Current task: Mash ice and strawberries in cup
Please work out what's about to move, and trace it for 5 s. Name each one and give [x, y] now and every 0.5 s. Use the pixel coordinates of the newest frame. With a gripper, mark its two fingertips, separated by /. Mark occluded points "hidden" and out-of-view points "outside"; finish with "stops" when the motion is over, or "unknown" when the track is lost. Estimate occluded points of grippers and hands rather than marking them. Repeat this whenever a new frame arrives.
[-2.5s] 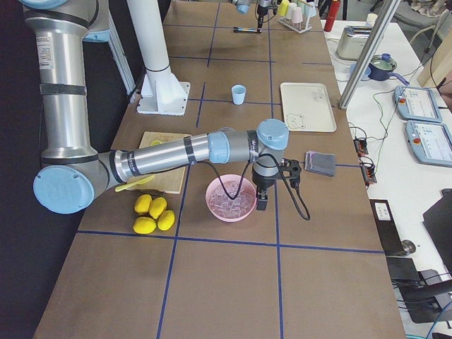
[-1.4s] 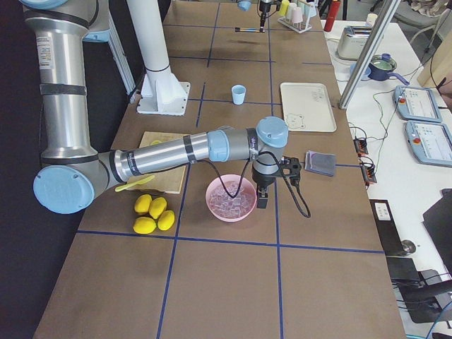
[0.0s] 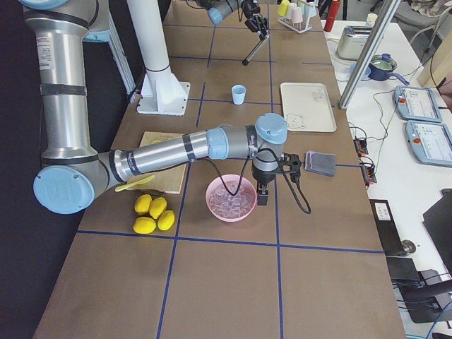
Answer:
metal muddler with black tip: [256, 50] [252, 58] [248, 66] [243, 74] [242, 76] [242, 76] [246, 71] [258, 58] [266, 46] [259, 37] [252, 28]
robot's left gripper: [267, 40]/[263, 41] [261, 50]/[257, 50] [257, 55]/[252, 56] [249, 63]/[245, 64] [249, 68]/[245, 69] [249, 68]/[244, 69] [252, 57]/[247, 58] [267, 43]/[264, 46] [279, 38]/[277, 41] [274, 29]/[272, 32] [265, 21]/[264, 24]

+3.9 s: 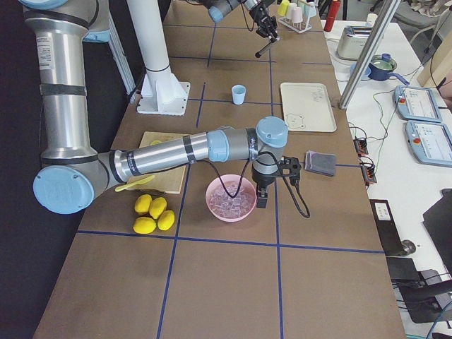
metal muddler with black tip: [267, 47] [260, 39] [253, 30] [247, 24] [246, 25] stops
robot's left gripper: [277, 40]/[274, 43] [275, 31]/[273, 34] [267, 22]/[266, 25] [259, 24]/[259, 26] [257, 26]/[257, 28] [255, 26]/[255, 28] [255, 27]/[255, 30] stops

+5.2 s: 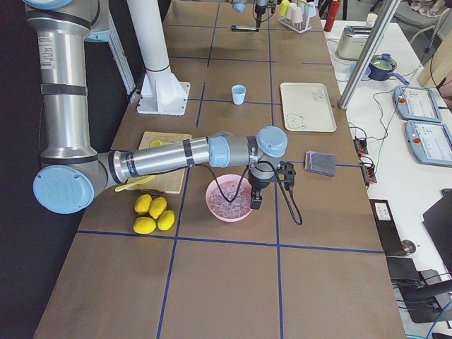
robot's left gripper: [258, 24]/[257, 32] [262, 9]/[261, 15] outside outside outside outside outside outside outside outside outside
robot's right gripper: [254, 184]/[253, 206] [258, 182]/[257, 204] [259, 194]/[259, 218] [255, 211]/[257, 236] [253, 214]/[254, 239] stops

